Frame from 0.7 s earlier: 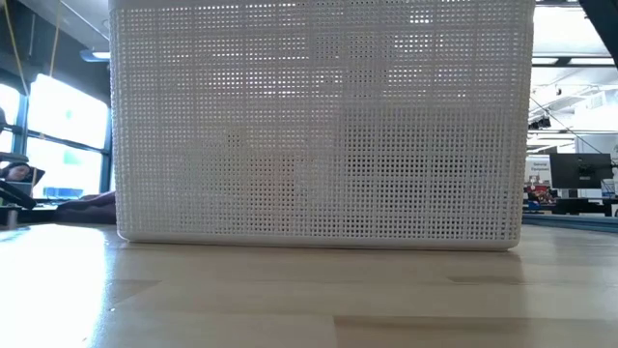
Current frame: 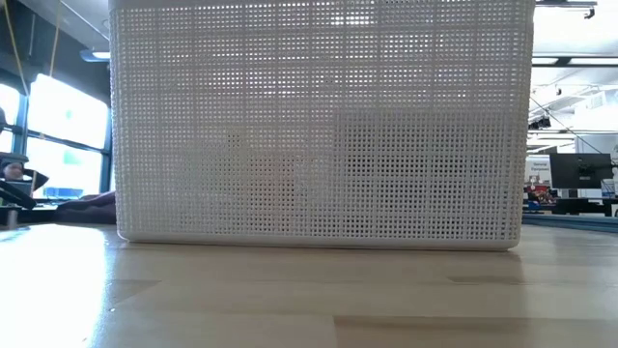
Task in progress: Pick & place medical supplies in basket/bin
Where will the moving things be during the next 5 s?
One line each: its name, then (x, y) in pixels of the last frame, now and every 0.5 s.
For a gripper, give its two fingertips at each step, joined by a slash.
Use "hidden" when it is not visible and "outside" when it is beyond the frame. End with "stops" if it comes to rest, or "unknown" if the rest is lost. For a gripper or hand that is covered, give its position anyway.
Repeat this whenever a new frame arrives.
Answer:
white perforated plastic basket: (323, 116) (323, 116) (323, 116) (323, 116) (323, 116) (327, 116) (336, 116) (344, 116) stops
left gripper: outside outside outside outside outside (112, 58)/(121, 50) (111, 33)/(120, 26) (100, 9)/(112, 3) (77, 38)/(91, 26) (80, 74)/(87, 62) (85, 125)/(106, 109)
right gripper: outside outside outside outside outside outside outside (576, 7)/(564, 4) (578, 27)/(565, 20) (578, 90)/(566, 78) (559, 130)/(547, 118)

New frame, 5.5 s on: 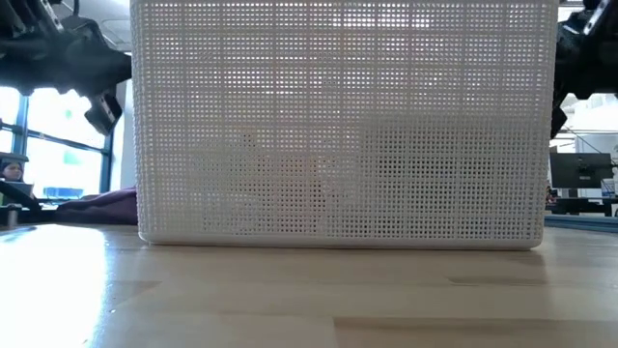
left gripper: (103, 133)/(118, 116) (111, 123)/(119, 110) stops
right gripper: (549, 138)/(539, 122) (549, 121)/(541, 110) stops

